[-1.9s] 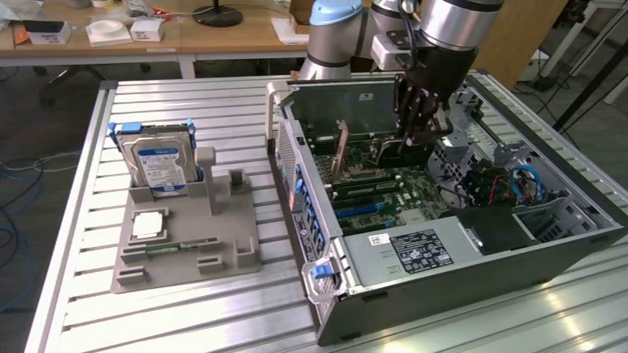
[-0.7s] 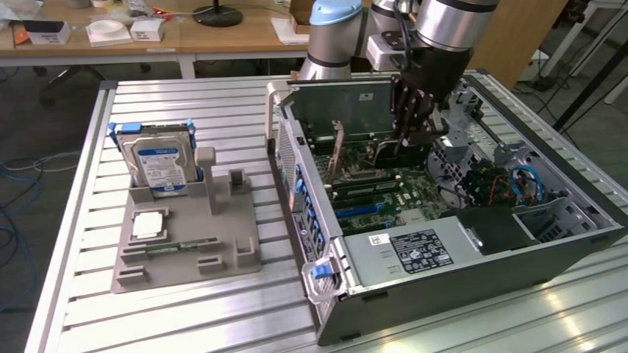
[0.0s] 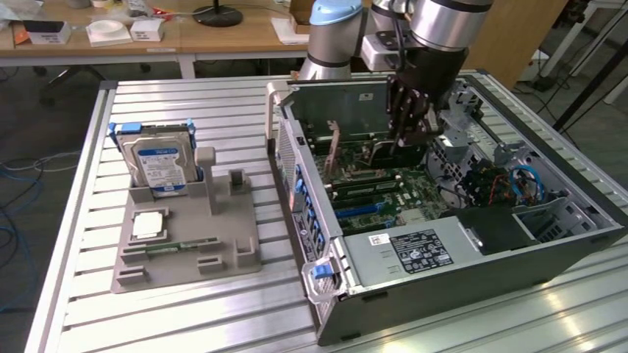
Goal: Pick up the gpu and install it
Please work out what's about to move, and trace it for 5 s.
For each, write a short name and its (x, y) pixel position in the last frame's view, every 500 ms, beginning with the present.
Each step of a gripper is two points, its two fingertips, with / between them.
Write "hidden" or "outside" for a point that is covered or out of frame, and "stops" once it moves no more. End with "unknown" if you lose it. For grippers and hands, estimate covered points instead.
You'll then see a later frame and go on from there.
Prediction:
graphics card with metal bracket: (374, 155) (373, 155) (372, 155) (372, 155) (371, 157) (370, 160) (370, 163) (370, 166) (370, 169) (370, 172) (370, 175)
gripper: (392, 146)/(396, 153) (391, 146)/(395, 153) (391, 146)/(395, 153) (390, 146)/(394, 153) (390, 146)/(394, 154) (389, 150)/(393, 157) (388, 155)/(391, 162) (387, 159)/(390, 166) (387, 161)/(390, 168) stops

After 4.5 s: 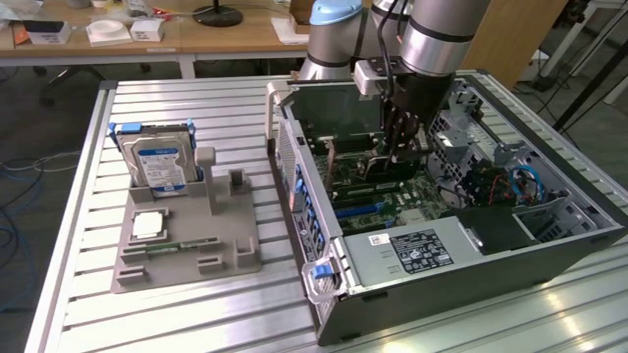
graphics card with metal bracket: (370, 172) (370, 175) (371, 178) (371, 181) (372, 184) (371, 188) (370, 193) (365, 197) (363, 198) stops
gripper: (386, 161)/(390, 168) (386, 165)/(390, 172) (385, 170)/(388, 177) (384, 173)/(387, 180) (384, 174)/(388, 181) (385, 180)/(389, 187) (382, 185)/(386, 193) (376, 190)/(379, 197) (374, 191)/(377, 198) stops

